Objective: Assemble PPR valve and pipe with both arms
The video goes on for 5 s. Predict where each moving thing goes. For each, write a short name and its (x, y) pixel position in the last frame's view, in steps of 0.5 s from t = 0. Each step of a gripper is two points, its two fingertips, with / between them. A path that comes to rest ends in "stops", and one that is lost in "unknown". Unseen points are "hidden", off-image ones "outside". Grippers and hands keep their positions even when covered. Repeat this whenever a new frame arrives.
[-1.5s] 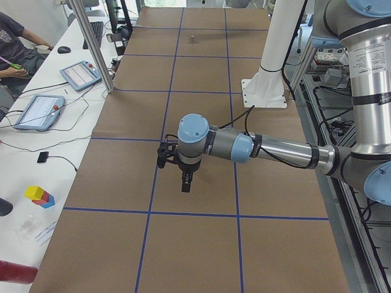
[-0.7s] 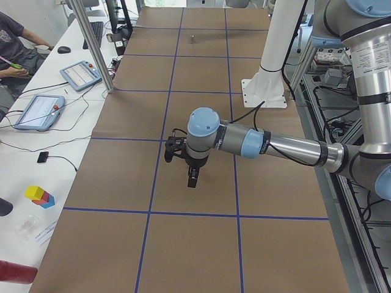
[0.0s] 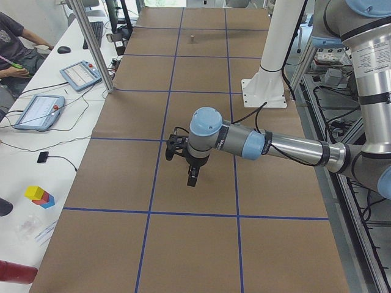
white and brass PPR valve: hidden hidden (194, 164) (194, 164) (194, 164) (194, 164) (194, 164) (194, 164) (194, 164) (193, 160) (189, 141)
robot's left gripper: (190, 183)/(194, 163) (190, 182)/(195, 161) (190, 169)/(195, 150) (191, 160)/(194, 145) (194, 163)/(197, 148) (193, 167)/(196, 153) (192, 167)/(195, 155) (192, 164)/(194, 154) (193, 165)/(195, 155) (193, 164)/(195, 156) (193, 162)/(194, 156)

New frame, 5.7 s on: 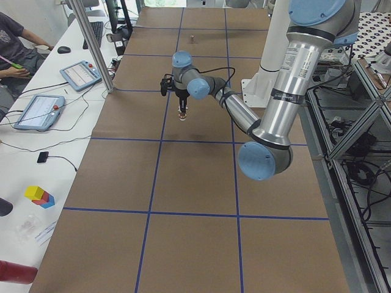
white and brass PPR valve: (183, 114) (179, 88) (173, 83) (173, 83) (175, 85) (176, 87) stops
robot's left gripper: (183, 112)/(184, 106) (180, 84)/(180, 80) (172, 79)/(172, 75) (174, 81)/(174, 78) (176, 83)/(176, 79) (177, 83)/(177, 80) (177, 84)/(177, 80) (177, 84)/(177, 80) (176, 83)/(177, 74) (177, 87)/(178, 77) (178, 95)/(180, 84)
robot's right gripper: (203, 4)/outside (203, 4)/(201, 0) (203, 4)/(201, 0) (203, 5)/(201, 0) (204, 5)/(202, 0) (204, 5)/(202, 0) (204, 5)/(202, 0) (203, 5)/(202, 0) (203, 5)/(201, 1) (203, 16)/(201, 11) (199, 27)/(197, 22)

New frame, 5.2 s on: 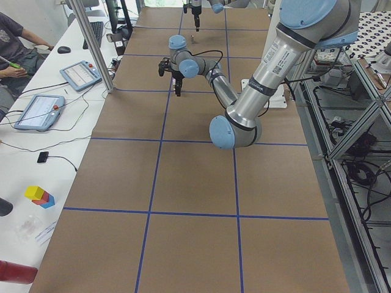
small metal pipe fitting: (192, 39) (192, 39) (192, 39) (192, 39) (192, 39) (191, 39) (187, 41) (174, 47) hidden hidden hidden
robot's left gripper: (179, 97)/(181, 85) (179, 98)/(182, 87) (179, 98)/(182, 87) (179, 98)/(182, 87) (179, 98)/(182, 87) (179, 98)/(182, 87) (179, 98)/(181, 86) (177, 108)/(180, 96) (174, 122)/(179, 110) stops
robot's right gripper: (197, 31)/(196, 26) (193, 37)/(192, 32) (193, 38)/(192, 33) (193, 39)/(192, 34) (192, 39)/(191, 35) (192, 39)/(191, 37) (187, 39)/(187, 37) (173, 45)/(174, 43) (166, 62)/(168, 60) (171, 73)/(173, 70) (173, 74)/(174, 72)

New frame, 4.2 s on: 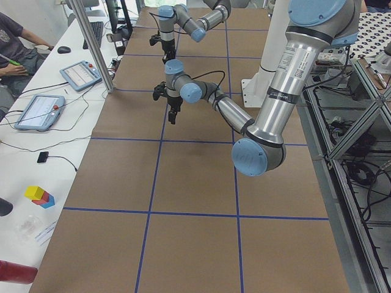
robot's right gripper: (169, 70)/(170, 67) (172, 73)/(173, 71) (174, 75)/(175, 73) stops

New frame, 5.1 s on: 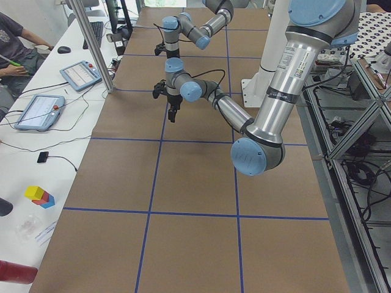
robot's left gripper: (173, 122)/(178, 110) (173, 122)/(178, 110) (173, 122)/(178, 110) (173, 121)/(178, 110) (175, 120)/(180, 107) (173, 126)/(179, 112) (171, 154)/(180, 139) (172, 189)/(183, 171) (174, 196)/(184, 177) (173, 195)/(183, 176) (175, 195)/(181, 175)
robot's right gripper: (174, 78)/(175, 75) (174, 78)/(175, 76) (173, 79)/(176, 74) (172, 78)/(177, 71) (176, 66)/(180, 59) (181, 40)/(182, 34) (188, 19)/(188, 13) (194, 8)/(194, 3) stops

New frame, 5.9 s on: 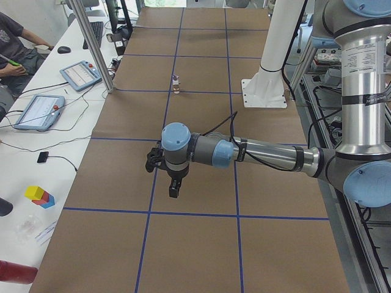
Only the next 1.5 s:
robot's left gripper: (176, 194)/(182, 174) (175, 191)/(181, 171) (174, 187)/(181, 167) (174, 186)/(181, 167)

